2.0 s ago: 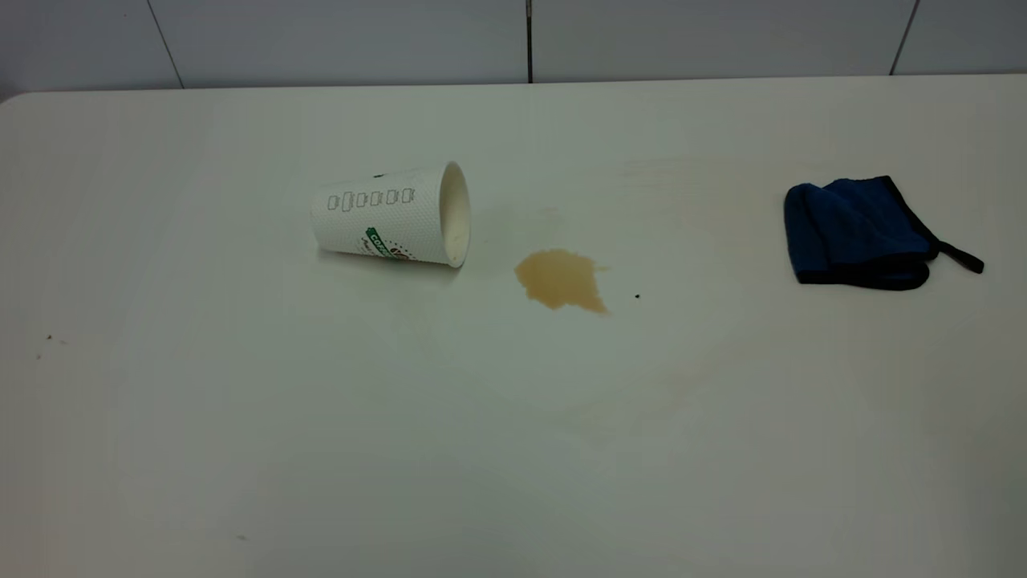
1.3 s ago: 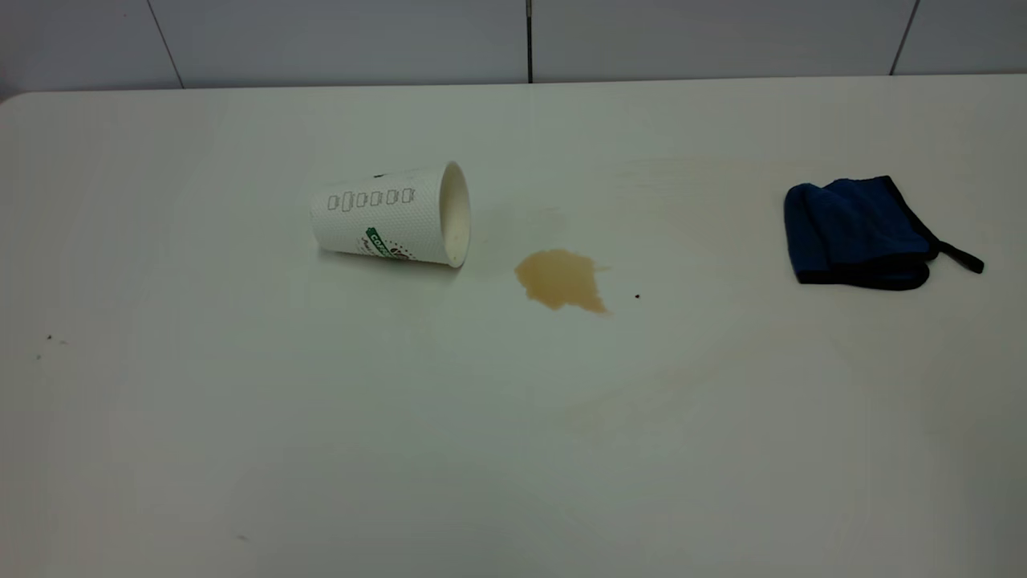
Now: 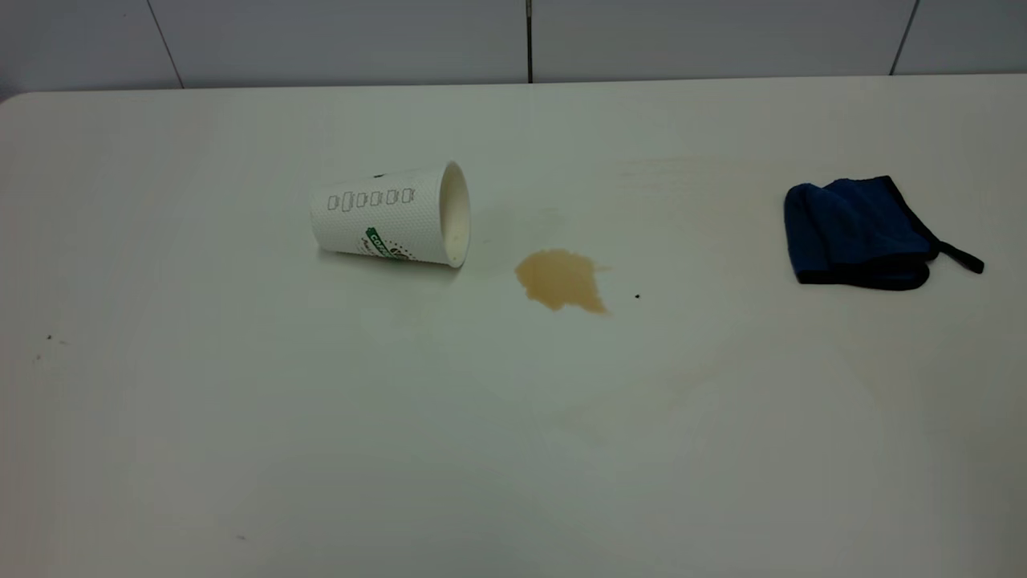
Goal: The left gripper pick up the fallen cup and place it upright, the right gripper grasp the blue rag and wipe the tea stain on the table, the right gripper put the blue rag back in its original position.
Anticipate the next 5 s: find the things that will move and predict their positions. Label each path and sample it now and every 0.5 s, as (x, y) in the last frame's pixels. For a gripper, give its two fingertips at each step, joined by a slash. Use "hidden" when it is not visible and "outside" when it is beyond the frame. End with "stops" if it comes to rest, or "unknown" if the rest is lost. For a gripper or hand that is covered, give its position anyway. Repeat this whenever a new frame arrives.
white paper cup: (395, 215) (395, 215) (395, 215) (395, 215) (395, 215) (395, 215) (395, 215) (395, 215) (384, 219) (364, 191) (364, 197)
robot's left gripper: outside outside outside outside (303, 36)/(363, 85) (397, 101)/(444, 153) (422, 121)/(465, 171) (417, 153)/(456, 202) (400, 168)/(422, 198) (378, 119)/(387, 135) (391, 97)/(403, 112)

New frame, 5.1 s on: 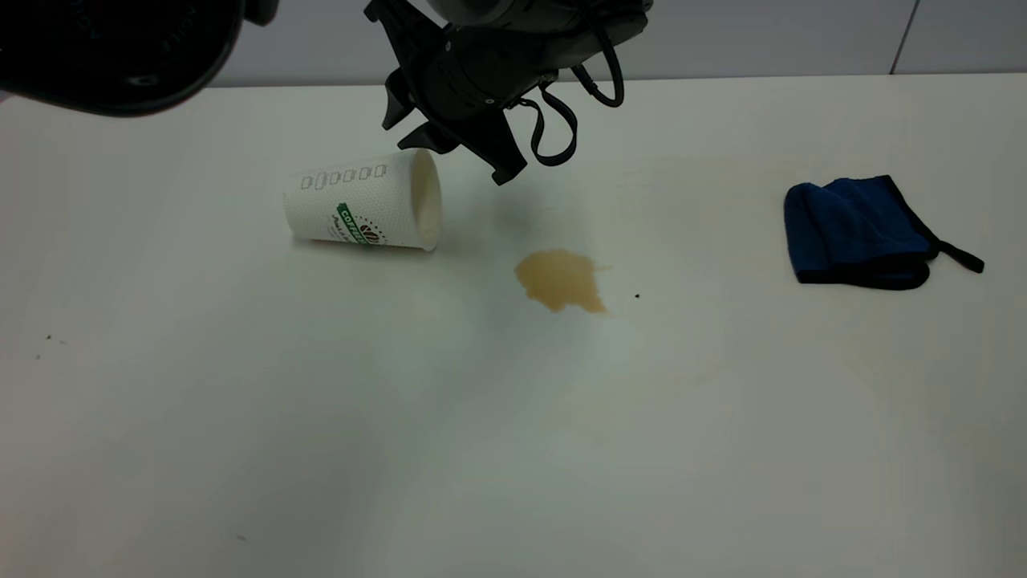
white paper cup: (366, 201) (366, 201) (366, 201) (357, 208) (407, 142) (440, 96) (418, 126) (408, 153) stops
robot's left gripper: (396, 115)/(408, 130) (385, 117)/(427, 169) (382, 135)/(428, 196) (368, 166)/(386, 190) (389, 115)/(390, 115) (393, 67)/(393, 67) (368, 102)/(373, 102) (360, 113)/(396, 111) (320, 30)/(391, 28) outside outside

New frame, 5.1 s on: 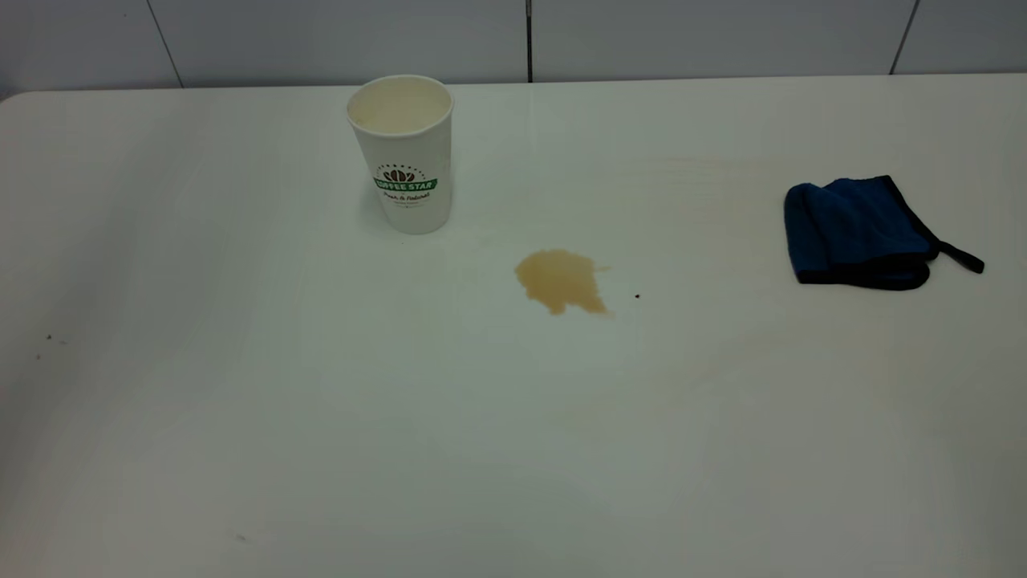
robot's right gripper: outside outside outside outside outside outside outside outside outside (875, 142)/(965, 130) (825, 174)/(901, 165)

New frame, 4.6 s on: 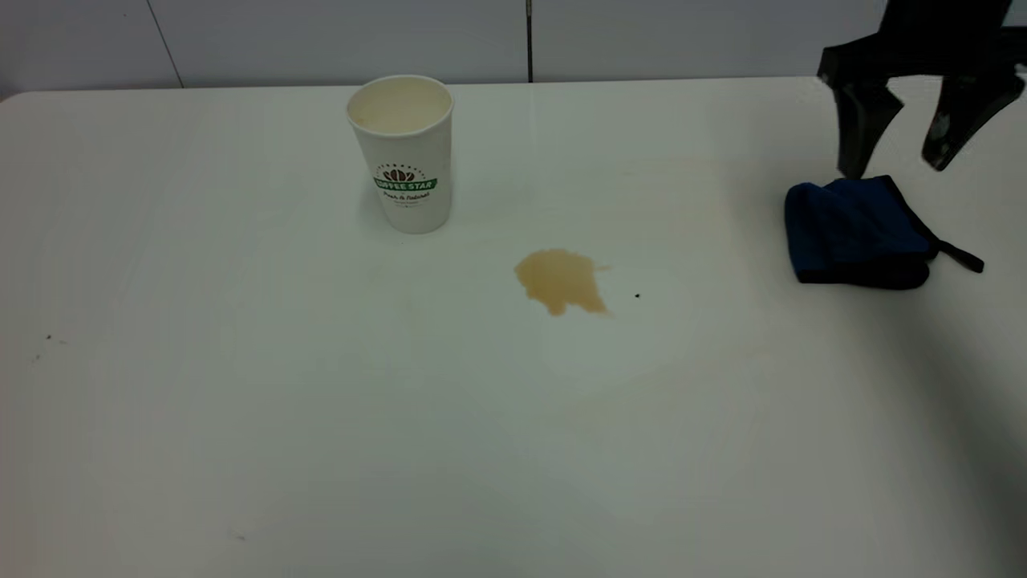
blue rag: (862, 234) (862, 234) (862, 234) (849, 234) (762, 251) (586, 309) (477, 311) (540, 284) (604, 256) (522, 303) (501, 330)
robot's right gripper: (852, 162)/(937, 151) (834, 178)/(909, 170) (838, 229)/(909, 222) (835, 243)/(874, 241) (775, 250)/(785, 249) (573, 309)/(584, 306) (471, 302)/(482, 298) (599, 254)/(610, 252) (648, 234)/(659, 234) (455, 325)/(468, 322) (453, 326)/(466, 323)

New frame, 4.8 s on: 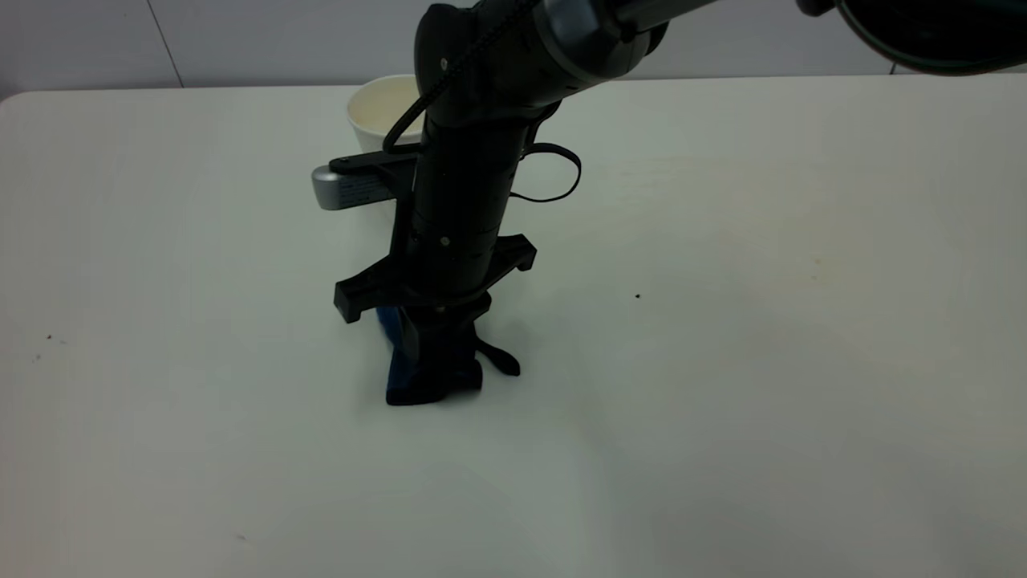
blue rag: (435, 352) (643, 284) (850, 217) (863, 220) stops
robot's right gripper: (415, 350)/(427, 346) (635, 254)/(647, 254) (853, 219)/(872, 222) (849, 188)/(924, 192) (861, 98)/(943, 100) (1022, 15)/outside outside outside outside stops

